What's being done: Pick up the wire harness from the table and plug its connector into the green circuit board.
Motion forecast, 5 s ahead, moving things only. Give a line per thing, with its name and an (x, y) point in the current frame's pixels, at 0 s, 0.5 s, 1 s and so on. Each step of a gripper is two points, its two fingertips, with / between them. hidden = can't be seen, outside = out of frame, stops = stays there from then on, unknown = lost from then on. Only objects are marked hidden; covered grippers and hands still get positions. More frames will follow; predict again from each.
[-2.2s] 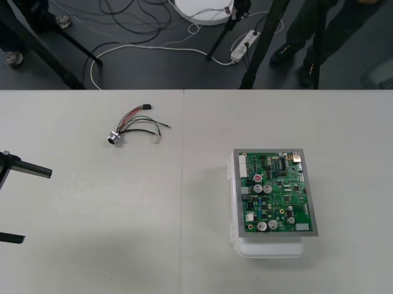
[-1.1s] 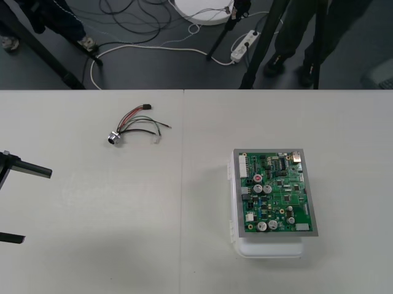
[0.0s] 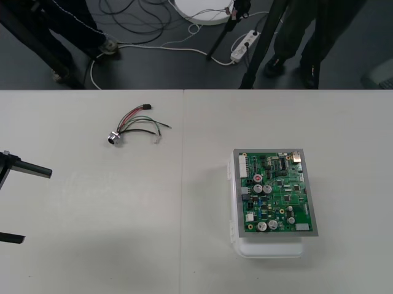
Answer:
robot's left gripper: (19, 238)/(45, 181) (19, 238)/(45, 181) (19, 238)/(45, 181) (19, 238)/(45, 181) (25, 240)/(49, 185) (38, 222)/(56, 176) (76, 200)/(85, 161) (100, 176)/(97, 142) (119, 164)/(108, 133) (126, 151)/(114, 121) (128, 147)/(113, 122)
robot's right gripper: outside outside outside outside outside outside outside (385, 221)/(381, 170) (377, 217)/(362, 166) (365, 208)/(352, 160) (361, 208)/(350, 160)

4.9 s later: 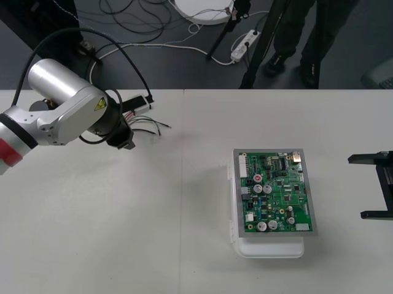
wire harness with connectors: (136, 125) (136, 125) (136, 125) (136, 125) (136, 124) (137, 123) (145, 120) (155, 109) (166, 92) (168, 85) (173, 81)
robot's left gripper: (128, 148)/(114, 122) (124, 148)/(107, 126) (119, 150)/(102, 129) (122, 149)/(102, 129) (119, 145)/(104, 130) (116, 142)/(109, 135) (127, 140)/(119, 134) (137, 131)/(130, 125) (147, 119)/(140, 112) (143, 115)/(135, 108) (149, 110)/(140, 102)
robot's right gripper: (361, 208)/(350, 160) (358, 208)/(348, 160) (357, 193)/(350, 146) (356, 193)/(349, 146) (351, 199)/(343, 151) (349, 201)/(340, 152) (347, 210)/(335, 160) stops

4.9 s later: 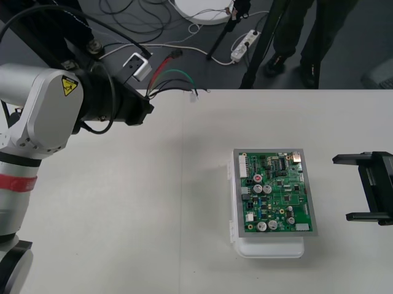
wire harness with connectors: (170, 80) (186, 91) (202, 110) (221, 111) (238, 113) (259, 106) (261, 101) stops
robot's left gripper: (148, 111)/(139, 104) (160, 119)/(152, 109) (171, 128)/(165, 115) (189, 131)/(184, 115) (200, 125)/(196, 110) (218, 114)/(214, 97) (222, 106)/(217, 89) (222, 107)/(216, 91) stops
robot's right gripper: (347, 210)/(335, 160) (347, 208)/(336, 158) (347, 206)/(335, 156) (347, 211)/(324, 161) (353, 202)/(320, 158) (321, 166)/(304, 125) (334, 140)/(325, 112) (312, 113)/(316, 94) (307, 92)/(320, 83) (310, 83)/(325, 78) (310, 80)/(326, 76)

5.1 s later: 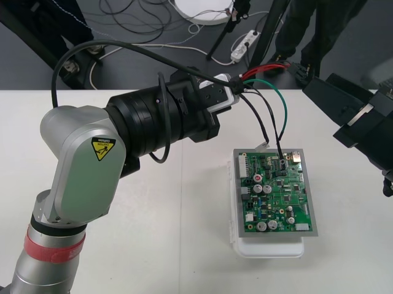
wire harness with connectors: (263, 102) (264, 103) (265, 103) (266, 103) (266, 103) (268, 102) (273, 98) (275, 99) (300, 103) (329, 108) (359, 112)
robot's left gripper: (224, 109)/(219, 92) (226, 109)/(221, 93) (229, 110)/(223, 93) (229, 110)/(223, 93) (229, 110)/(223, 93) (229, 110)/(223, 94) (231, 117)/(222, 89) (234, 126)/(219, 79) (232, 132)/(217, 84) (207, 138)/(192, 90) (193, 144)/(181, 95)
robot's right gripper: (309, 81)/(326, 76) (289, 91)/(310, 86) (285, 75)/(308, 69) (285, 71)/(308, 65) (290, 70)/(304, 66) (296, 69)/(299, 68) (297, 68)/(299, 67) (298, 69)/(300, 68) (312, 67)/(314, 65) (342, 64)/(344, 61) outside

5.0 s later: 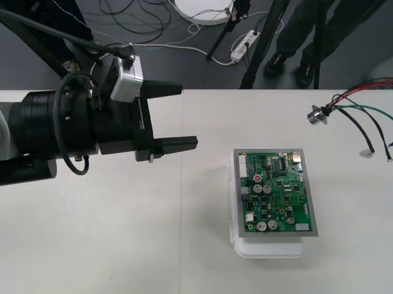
wire harness with connectors: (359, 112) (365, 126) (371, 139) (360, 153) (329, 151) (301, 148) (278, 146) (262, 145) (249, 149) (247, 141) (243, 140)
robot's left gripper: (193, 144)/(181, 95) (192, 156)/(184, 109) (204, 161)/(194, 109) (216, 167)/(208, 111) (232, 176)/(227, 116) (249, 181)/(243, 117) (251, 178)/(244, 115) (252, 177)/(245, 114) (256, 177)/(247, 113) stops
robot's right gripper: outside outside outside outside (374, 136)/(372, 129) (335, 133)/(334, 126) (308, 134)/(307, 127) (290, 134)/(289, 126) (272, 137)/(271, 130) (271, 128)/(271, 121) (265, 127)/(265, 120)

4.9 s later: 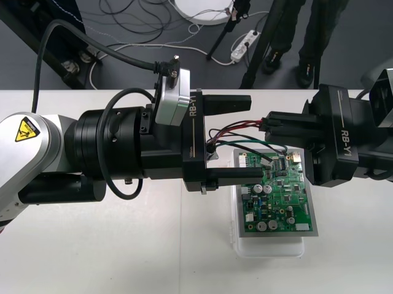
wire harness with connectors: (243, 140) (243, 140) (243, 140) (244, 140) (244, 142) (244, 143) (244, 144) (239, 147) (220, 156) (185, 150) (171, 166)
robot's left gripper: (256, 177)/(248, 113) (256, 176)/(248, 113) (258, 175)/(250, 111) (259, 160)/(254, 119) (259, 132)/(258, 129) (259, 132)/(258, 129) (259, 132)/(258, 129) (257, 133)/(257, 130) (234, 142)/(234, 140) (192, 136)/(192, 134) (172, 157)/(172, 155)
robot's right gripper: (266, 127)/(266, 120) (266, 127)/(266, 120) (266, 127)/(266, 120) (267, 127)/(266, 120) (269, 125)/(269, 118) (269, 125)/(269, 118) (272, 151)/(270, 92) (276, 154)/(273, 87) (296, 155)/(289, 88) (342, 173)/(330, 107) (369, 193)/(356, 126)

